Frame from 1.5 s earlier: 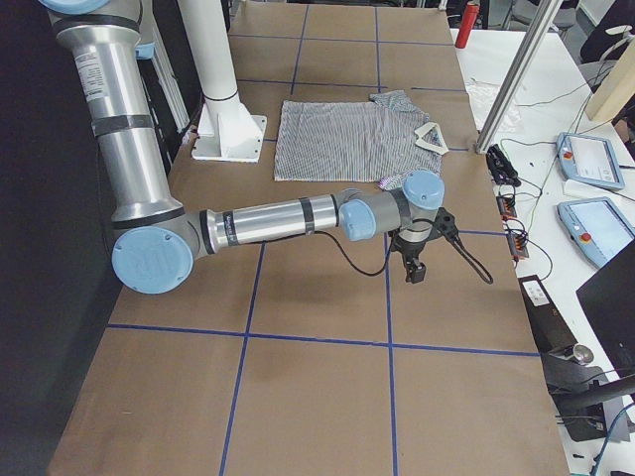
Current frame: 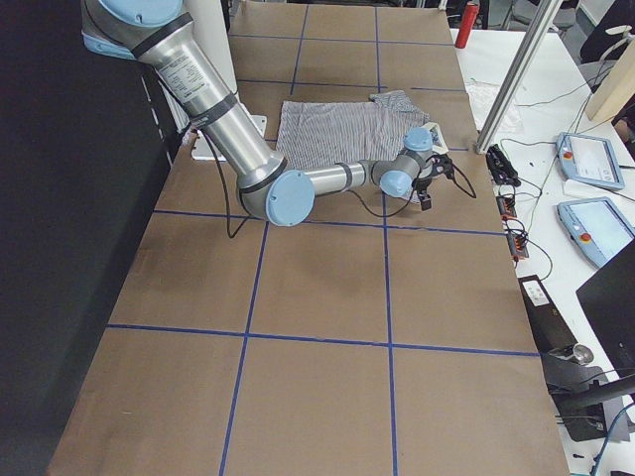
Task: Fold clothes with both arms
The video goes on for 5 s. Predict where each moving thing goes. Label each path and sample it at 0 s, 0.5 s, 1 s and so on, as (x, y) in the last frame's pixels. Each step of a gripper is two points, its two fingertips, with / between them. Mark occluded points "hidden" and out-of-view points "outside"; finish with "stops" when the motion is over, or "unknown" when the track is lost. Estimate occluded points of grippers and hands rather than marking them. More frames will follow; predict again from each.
robot's right gripper: (417, 191)/(424, 209) (415, 193)/(421, 209) (416, 197)/(419, 205) (419, 195)/(419, 195) (414, 165)/(414, 165) (407, 147)/(407, 148) (412, 140)/(412, 140) (410, 135)/(415, 144) (413, 133)/(420, 149) (408, 142)/(414, 158) (395, 143)/(401, 159)

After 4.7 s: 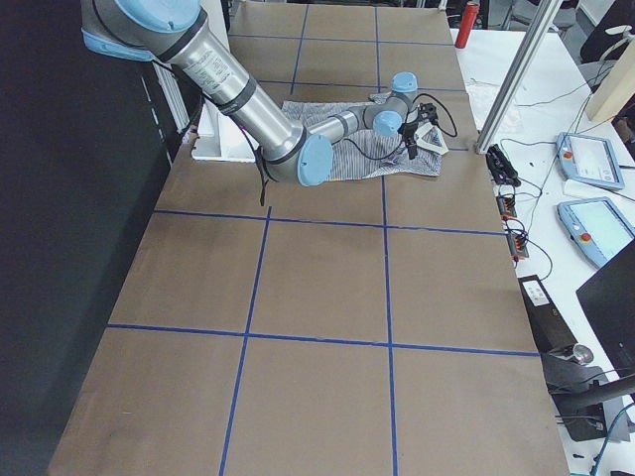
robot's left gripper: outside/(392, 4) outside/(391, 5) outside/(391, 6) outside/(392, 5) outside/(393, 5) (397, 19)/(395, 26) (395, 54)/(396, 63) (396, 78)/(399, 88) (396, 87)/(399, 98) (397, 89)/(399, 99) (399, 92)/(400, 98)
robot's right gripper: (403, 142)/(409, 158) (391, 143)/(397, 160) (386, 146)/(392, 162) (382, 142)/(387, 158) (375, 132)/(379, 149) (378, 124)/(381, 142) (389, 147)/(393, 164) (386, 168)/(394, 186) stops

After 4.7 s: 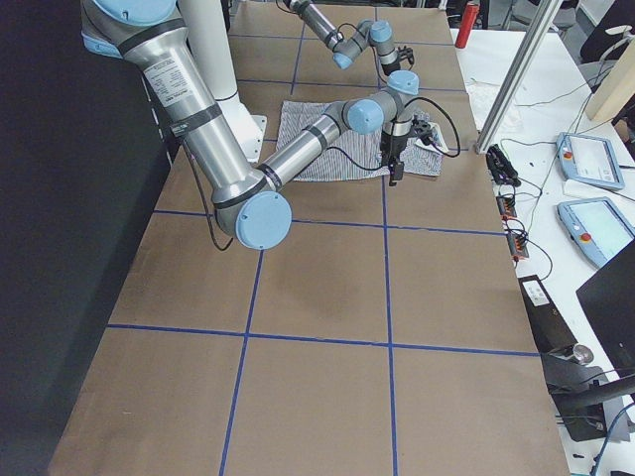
robot's left gripper: (397, 90)/(399, 98) (400, 95)/(400, 97) (403, 95)/(403, 95) (401, 103)/(401, 104) (401, 119)/(402, 120) (399, 112)/(407, 120) (394, 100)/(401, 110) (390, 102)/(397, 111) (388, 104)/(394, 113) (387, 104)/(394, 114) (383, 108)/(390, 117)

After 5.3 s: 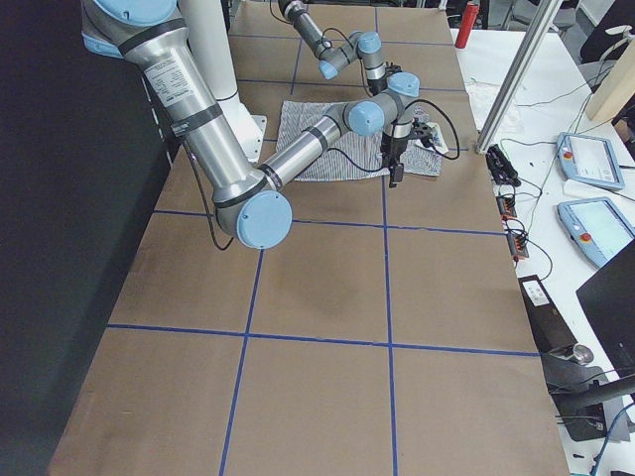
robot's left gripper: (380, 110)/(386, 119) (372, 114)/(379, 123) (368, 116)/(374, 124) (375, 106)/(381, 114) (387, 101)/(394, 111) (390, 107)/(396, 116) (390, 108)/(396, 117) (386, 111)/(392, 120) (389, 112)/(395, 120) (398, 113)/(404, 121) (403, 113)/(409, 121)

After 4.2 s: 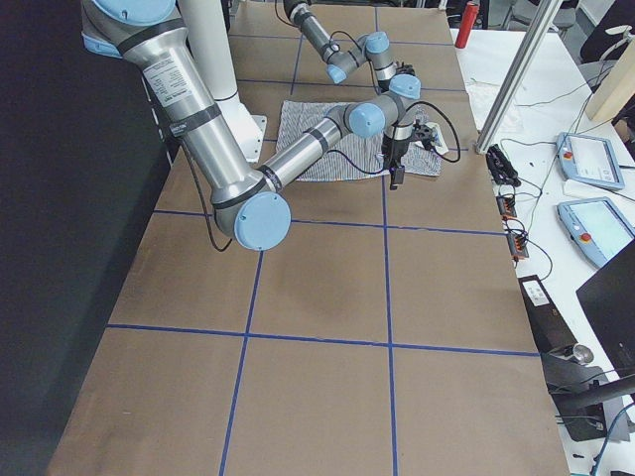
robot's left gripper: (394, 113)/(400, 121) (400, 112)/(406, 120) (404, 114)/(410, 123) (403, 115)/(409, 124) (400, 118)/(405, 126) (396, 119)/(402, 128) (390, 123)/(396, 132) (387, 128)/(393, 137) (376, 120)/(382, 129) (360, 99)/(363, 108) (352, 87)/(355, 96)
robot's right gripper: (386, 170)/(393, 189) (386, 170)/(393, 189) (386, 170)/(393, 188) (387, 170)/(394, 189) (387, 170)/(394, 189) (388, 170)/(395, 189) (388, 170)/(395, 189) (389, 171)/(396, 189) (383, 168)/(388, 187) (346, 170)/(347, 190) (306, 173)/(302, 192)

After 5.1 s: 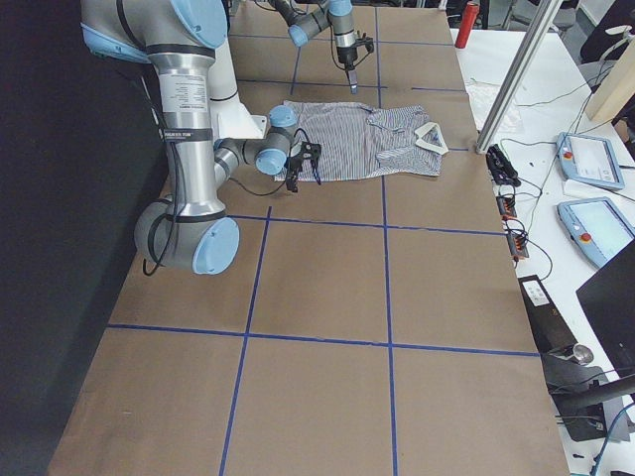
robot's left gripper: (351, 86)/(354, 94) (350, 84)/(353, 92) (350, 85)/(352, 92) (350, 85)/(352, 93) (349, 86)/(352, 93) (349, 87)/(352, 94) (348, 88)/(350, 96) (346, 90)/(349, 98) (339, 92)/(343, 100) (305, 97)/(311, 106) (283, 101)/(290, 111)
robot's right gripper: (298, 173)/(293, 191) (278, 174)/(273, 192) (277, 173)/(271, 190) (277, 175)/(272, 191) (280, 172)/(275, 188) (281, 173)/(276, 187) (280, 176)/(277, 185) (281, 179)/(281, 179) (287, 172)/(287, 172) (290, 163)/(290, 164) (290, 162)/(290, 163)

